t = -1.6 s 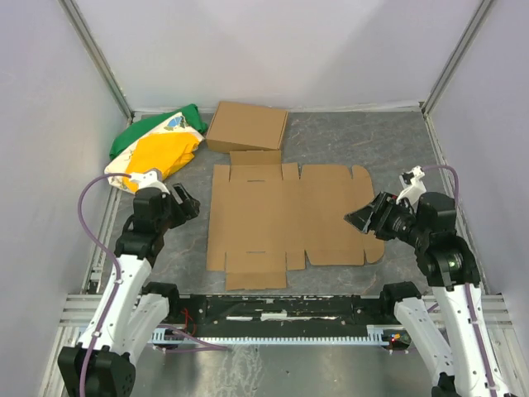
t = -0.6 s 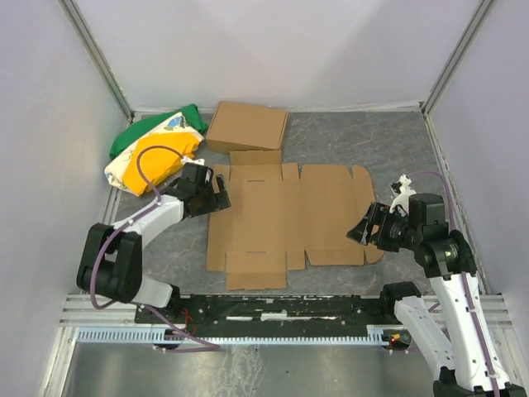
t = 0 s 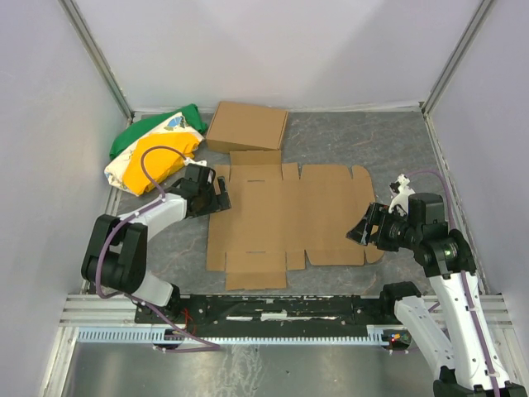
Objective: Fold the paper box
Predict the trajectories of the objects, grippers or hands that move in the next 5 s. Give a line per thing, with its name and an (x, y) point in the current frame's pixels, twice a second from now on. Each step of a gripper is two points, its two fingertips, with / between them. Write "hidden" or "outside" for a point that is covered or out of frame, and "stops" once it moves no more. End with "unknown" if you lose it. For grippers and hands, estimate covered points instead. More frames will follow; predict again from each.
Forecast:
flat cardboard box blank: (287, 218) (290, 218) (292, 218) (292, 218) (292, 218) (299, 218) (301, 217) (297, 215) (285, 200) (288, 208) (292, 220)
robot's left gripper: (204, 212)/(229, 206) (211, 211)/(223, 208) (217, 202)/(217, 202) (209, 208)/(228, 203) (214, 212)/(229, 208) (228, 206)/(228, 206) (232, 206)/(233, 206) (232, 209)/(232, 209) (233, 173)/(233, 173) (261, 179)/(261, 179) (258, 176)/(259, 176)
robot's right gripper: (346, 233)/(366, 238) (346, 234)/(366, 239) (346, 235)/(366, 240) (345, 236)/(365, 241) (342, 228)/(360, 235) (338, 218)/(353, 226) (335, 217)/(350, 225) (330, 217)/(345, 223) (323, 226)/(338, 231) (303, 246)/(318, 249) (280, 255)/(301, 248)

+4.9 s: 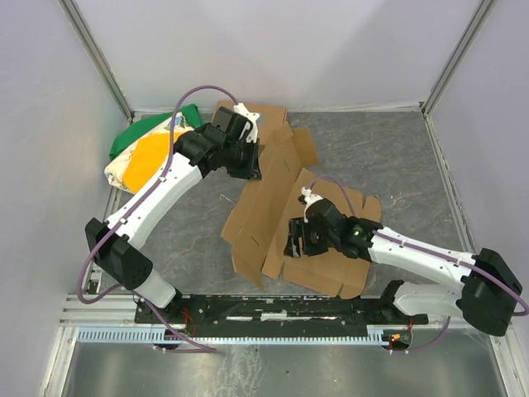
flat cardboard box blank: (293, 221) (289, 218) (286, 215) (284, 212) (283, 212) (282, 212) (285, 216) (286, 218) (286, 216) (281, 219) (278, 232)
robot's left gripper: (259, 178)/(260, 178) (254, 181)/(255, 181) (246, 182)/(246, 182) (245, 176)/(246, 176) (244, 175)/(244, 175) (241, 176)/(241, 176) (243, 180)/(243, 180) (246, 183)/(247, 183) (243, 185)/(244, 185) (238, 189)/(238, 189) (235, 201)/(235, 201)
robot's right gripper: (284, 253)/(302, 249) (277, 278)/(295, 258) (267, 281)/(282, 259) (262, 290)/(274, 265) (260, 280)/(273, 258) (268, 276)/(282, 254) (274, 284)/(287, 260) (266, 286)/(278, 264) (255, 287)/(269, 265) (264, 270)/(273, 258) (262, 258)/(270, 249)

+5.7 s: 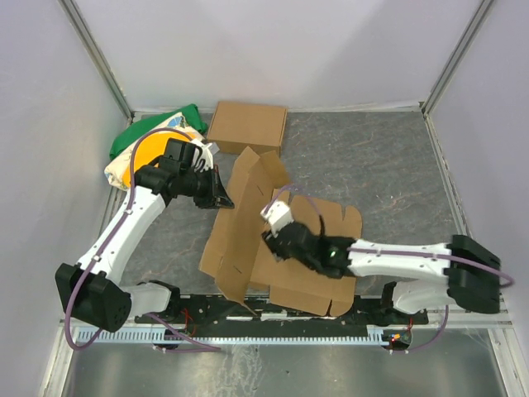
robot's left gripper: (232, 206)/(233, 206) (230, 206)/(231, 206) (230, 206)/(231, 206) (230, 206)/(231, 206) (230, 206)/(231, 206) (231, 206)/(231, 206) (231, 206)/(232, 206) (231, 201)/(232, 200) (227, 200)/(228, 200) (234, 201)/(235, 201) (242, 205)/(250, 205)
robot's right gripper: (268, 243)/(282, 231) (289, 200)/(309, 197) (274, 198)/(291, 195) (277, 194)/(292, 192) (274, 202)/(285, 201) (268, 212)/(279, 209) (268, 211)/(279, 208) (302, 192)/(319, 192) (323, 223)/(330, 223) (315, 242)/(321, 243) (306, 242)/(312, 242)

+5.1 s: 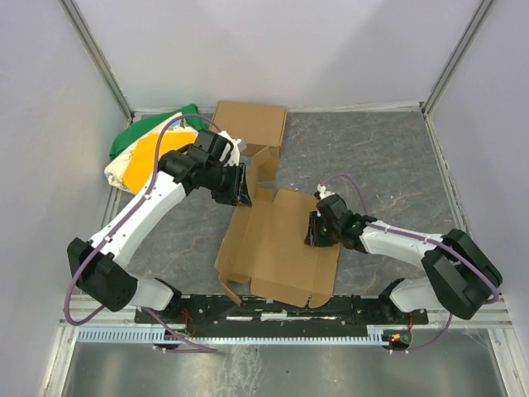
flat cardboard box blank: (278, 237) (277, 237) (275, 237) (274, 237) (270, 236) (276, 231) (278, 229) (279, 230) (281, 229) (284, 227) (289, 224)
robot's left gripper: (242, 205)/(251, 205) (240, 207)/(252, 207) (233, 206)/(247, 205) (230, 210)/(244, 208) (223, 207)/(236, 204) (227, 204)/(233, 202) (224, 203)/(229, 202) (228, 203)/(232, 202) (229, 204)/(233, 203) stops
robot's right gripper: (305, 242)/(312, 242) (303, 242)/(309, 241) (303, 242)/(309, 242) (302, 242)/(308, 242) (300, 242)/(308, 241) (276, 188)/(292, 182) (272, 160)/(285, 150) (254, 157)/(260, 143) (248, 155)/(252, 142) (249, 165)/(251, 159) (243, 169)/(243, 169)

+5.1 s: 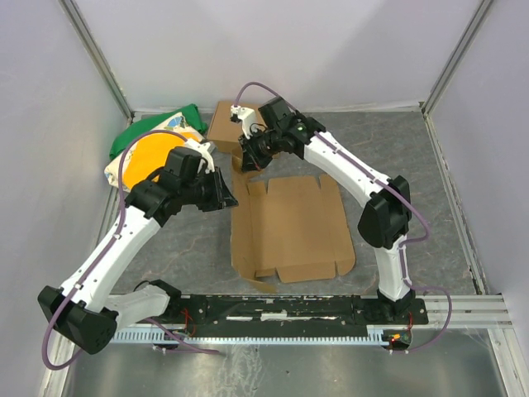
robot's left gripper: (233, 204)/(237, 203) (233, 203)/(237, 202) (232, 203)/(236, 202) (233, 200)/(237, 199) (233, 200)/(237, 199) (233, 200)/(237, 199) (234, 200)/(238, 199) (236, 200)/(239, 199) (236, 201)/(239, 200) (238, 198)/(241, 197) (251, 186)/(253, 187)
robot's right gripper: (242, 169)/(242, 169) (233, 175)/(241, 171) (262, 173)/(275, 163) (258, 265)/(267, 249) (233, 256)/(251, 236) (226, 257)/(241, 241) (244, 239)/(255, 230) (239, 231)/(250, 223) (234, 233)/(245, 224) (299, 213)/(327, 197) (321, 195)/(352, 183)

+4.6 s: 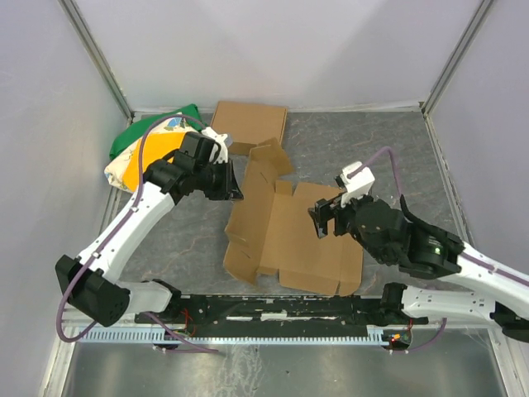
flat cardboard box blank: (291, 229) (287, 229) (274, 230) (274, 230) (274, 230) (267, 227) (254, 221) (268, 219) (275, 230) (276, 230) (280, 239)
robot's left gripper: (239, 198)/(242, 198) (259, 181)/(260, 181) (235, 169)/(239, 170) (183, 190)/(190, 189) (173, 200)/(180, 198) (172, 201)/(179, 199) (178, 196)/(189, 194) (192, 158)/(215, 158) (230, 139)/(253, 152) (251, 137)/(268, 158) (269, 166)/(269, 166)
robot's right gripper: (307, 209)/(337, 195) (323, 188)/(354, 177) (292, 153)/(309, 147) (262, 149)/(276, 136) (255, 167)/(266, 153) (259, 170)/(260, 169) (282, 165)/(282, 165) (313, 172)/(313, 172) (328, 194)/(328, 194) (334, 197)/(334, 197) (331, 205)/(332, 204)

